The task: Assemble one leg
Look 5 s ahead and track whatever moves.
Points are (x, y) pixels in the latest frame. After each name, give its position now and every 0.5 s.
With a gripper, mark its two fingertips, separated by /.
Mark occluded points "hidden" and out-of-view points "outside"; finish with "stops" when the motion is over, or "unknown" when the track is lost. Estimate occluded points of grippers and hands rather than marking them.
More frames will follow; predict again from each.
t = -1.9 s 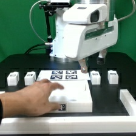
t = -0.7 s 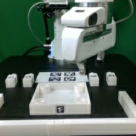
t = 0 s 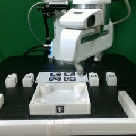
white square tabletop: (61, 98) (61, 98) (61, 98) (60, 99) (60, 100) (80, 105) (96, 108) (97, 108) stops
gripper: (81, 75)/(93, 68) (64, 81)/(68, 74) (62, 91)/(63, 82) (62, 88)/(63, 85) (62, 87)/(62, 86) (79, 90)/(79, 89) (93, 93)/(93, 92) (93, 95)/(92, 90) (94, 98)/(91, 88) (93, 93)/(92, 84) (95, 78)/(103, 72)

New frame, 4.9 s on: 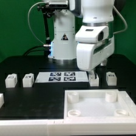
white table leg: (111, 79) (111, 79) (111, 79) (111, 79) (111, 79) (111, 79) (113, 79) (114, 78) (113, 69) (115, 59) (120, 51)
gripper: (94, 79)/(100, 72) (96, 77)/(111, 72) (105, 75)/(124, 72) (104, 73)/(123, 71) (107, 74)/(125, 72) (106, 78)/(124, 77) (108, 79)/(122, 79) (111, 79)/(119, 79) (110, 70)/(118, 69) (113, 58)/(122, 57) (111, 44)/(121, 42)

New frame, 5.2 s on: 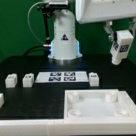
white table leg: (121, 47) (120, 50) (123, 77) (123, 90) (123, 95) (122, 100) (124, 101) stops
gripper: (115, 40)/(127, 39) (113, 41)/(125, 40) (116, 69)/(128, 68) (118, 83)/(129, 81) (116, 86)/(127, 84) (115, 92)/(127, 90) (109, 93)/(133, 89) (108, 93)/(134, 89) (113, 92)/outside (114, 94)/outside (115, 97)/outside

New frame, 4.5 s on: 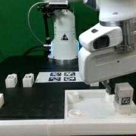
white table leg: (124, 101) (124, 101) (123, 101) (123, 101) (124, 101) (122, 101) (121, 101) (120, 101) (121, 101) stops
gripper: (114, 94)/outside (115, 97)/outside (118, 95)/(132, 96) (119, 94)/(126, 98) (118, 93)/outside (110, 96)/outside (110, 98)/(132, 93) (111, 96)/(129, 95) (116, 92)/(129, 97) (121, 91)/(125, 99) (114, 91)/(135, 99)

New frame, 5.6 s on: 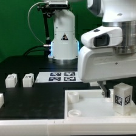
gripper: (111, 95)/outside (112, 97)/(128, 94) (115, 96)/(128, 96) (118, 94)/(127, 98) (120, 92)/(130, 100) (110, 95)/outside (107, 99)/(134, 95) (115, 97)/(128, 98) (114, 96)/(123, 100) (118, 95)/(120, 99) (114, 95)/(135, 100)

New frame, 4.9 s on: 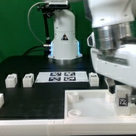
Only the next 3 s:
gripper: (115, 93)/(128, 101) (109, 97)/outside (110, 98)/(129, 96) (113, 96)/(125, 97) (118, 94)/(121, 99) (120, 93)/(119, 98) (120, 91)/(118, 101)

